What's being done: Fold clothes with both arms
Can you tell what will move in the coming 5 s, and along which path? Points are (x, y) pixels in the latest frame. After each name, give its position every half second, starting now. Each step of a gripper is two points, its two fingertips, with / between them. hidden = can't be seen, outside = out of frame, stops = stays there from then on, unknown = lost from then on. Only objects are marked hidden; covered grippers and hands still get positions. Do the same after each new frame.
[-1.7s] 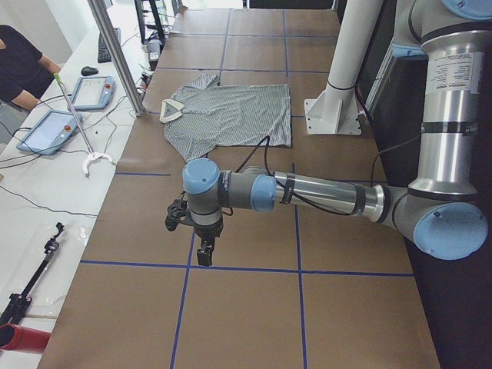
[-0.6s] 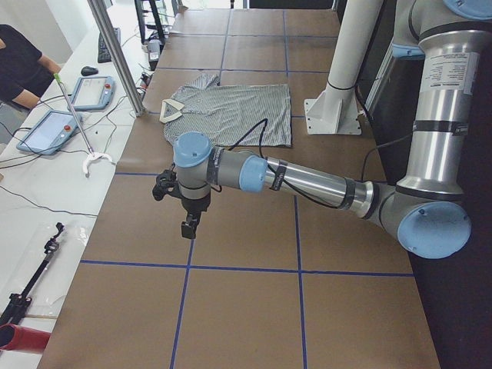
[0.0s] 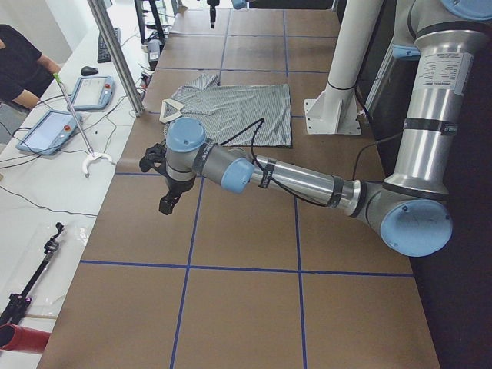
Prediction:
robot's left gripper: (168, 211)/(185, 190) (162, 206)/(176, 185) (161, 198)/(173, 176) (160, 194)/(173, 173) (161, 195)/(173, 174) (161, 196)/(174, 174) (161, 196)/(174, 175) (162, 196)/(174, 175) (162, 196)/(174, 175) (160, 191)/(173, 170) (172, 165)/(178, 145)
robot's right gripper: (213, 32)/(212, 27) (207, 59)/(207, 52) (204, 74)/(204, 66) (205, 80)/(205, 72) (206, 80)/(206, 74) (205, 79)/(205, 77) (202, 78)/(202, 77) (206, 81)/(206, 81) (197, 93)/(197, 92) (194, 97)/(194, 92) (199, 86)/(200, 76)

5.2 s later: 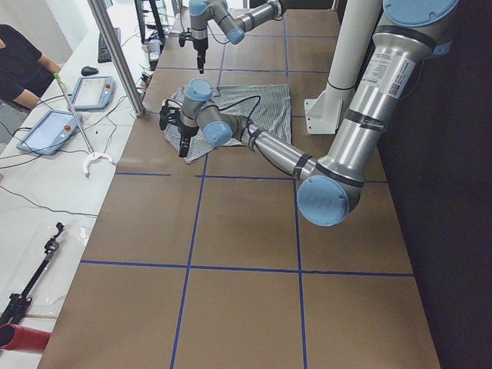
robot's left gripper: (185, 155)/(186, 138) (192, 160)/(190, 144) (189, 164)/(188, 150) (192, 165)/(191, 151) (191, 163)/(190, 155) (190, 154)/(190, 154) (189, 129)/(189, 129) (190, 120)/(190, 119) (194, 116)/(191, 106) (211, 118)/(209, 102) (227, 119)/(228, 103)
robot's right gripper: (204, 71)/(205, 62) (212, 54)/(211, 46) (212, 54)/(212, 46) (212, 54)/(212, 46) (212, 55)/(212, 47) (212, 55)/(212, 47) (212, 55)/(213, 47) (212, 55)/(213, 47) (213, 55)/(213, 47) (222, 59)/(224, 52) (254, 77)/(257, 69)

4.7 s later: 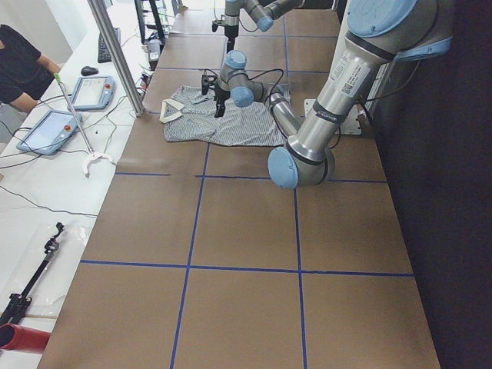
robot's left gripper: (217, 118)/(217, 102) (230, 118)/(231, 102) (232, 113)/(233, 96) (233, 111)/(234, 94) (233, 110)/(235, 93) (233, 109)/(235, 93) (241, 119)/(240, 103) (277, 140)/(270, 126) (294, 148)/(285, 136) (294, 151)/(285, 140) (292, 151)/(284, 141)
robot's right gripper: (232, 63)/(234, 57) (264, 83)/(267, 75) (281, 91)/(283, 83) (282, 91)/(285, 83) (284, 92)/(286, 84) (285, 89)/(286, 89) (284, 86)/(284, 85) (280, 80)/(280, 80) stops

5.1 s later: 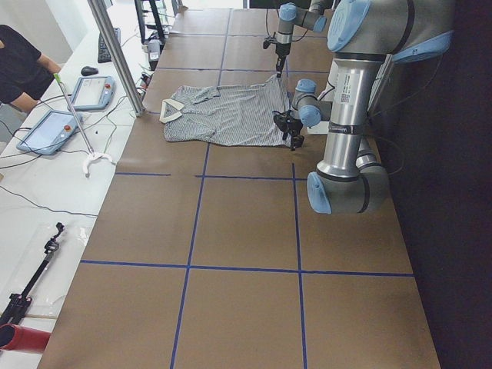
striped polo shirt: (229, 115) (229, 115) (229, 115) (229, 113) (233, 111) (243, 109) (246, 109) (239, 112) (231, 114) (227, 114) (224, 114)
robot's left gripper: (292, 151)/(284, 141) (292, 150)/(284, 140) (289, 148)/(286, 143) (288, 142)/(288, 142) (292, 126)/(291, 125) (306, 114)/(305, 113) (308, 112)/(308, 111) (280, 109)/(280, 108) (245, 119)/(245, 118) (223, 127)/(223, 126) (210, 137)/(210, 136)
robot's right gripper: (279, 78)/(279, 78) (279, 78)/(279, 78) (279, 78)/(279, 78) (279, 78)/(279, 78) (284, 72)/(285, 72) (303, 65)/(303, 65) (298, 63)/(298, 63) (265, 67)/(265, 67) (232, 67)/(232, 67) (213, 73)/(213, 73) (208, 76)/(208, 76)

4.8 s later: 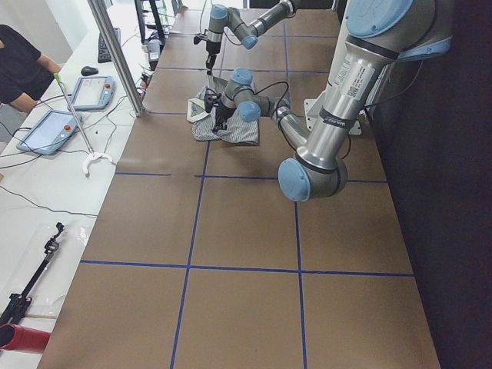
robot's left gripper: (214, 133)/(213, 133) (205, 135)/(205, 135) (202, 134)/(201, 133) (202, 134)/(201, 129) (204, 136)/(202, 121) (208, 128)/(206, 113) stops
robot's right gripper: (209, 76)/(209, 76) (206, 76)/(206, 76) (205, 77)/(206, 77) (205, 78)/(206, 76) (205, 78)/(209, 73) (226, 76)/(230, 70) (245, 85)/(248, 77) (248, 89)/(251, 81) (249, 90)/(251, 84) stops

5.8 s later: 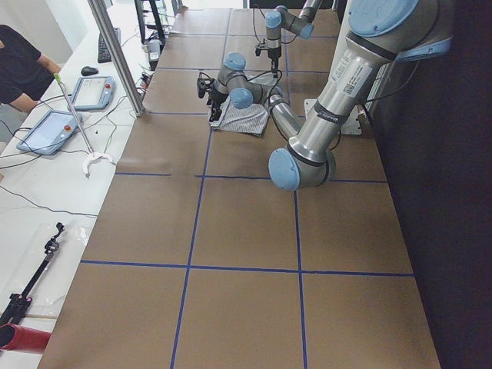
striped polo shirt: (242, 105) (252, 102) (263, 99) (265, 98) (265, 98) (265, 98) (265, 98) (265, 98) (259, 101) (252, 105) (246, 108)
robot's left gripper: (211, 122)/(208, 106) (213, 120)/(211, 104) (227, 119)/(224, 104) (255, 124)/(248, 111) (265, 132)/(257, 121) (270, 135)/(262, 124) (270, 133)/(264, 125) (267, 130)/(267, 130) (256, 129)/(256, 129) (236, 131)/(235, 131) (208, 129)/(208, 128)
robot's right gripper: (275, 79)/(275, 79) (307, 80)/(308, 79) (298, 81)/(299, 74) (276, 70)/(279, 64) (268, 66)/(272, 61) stops

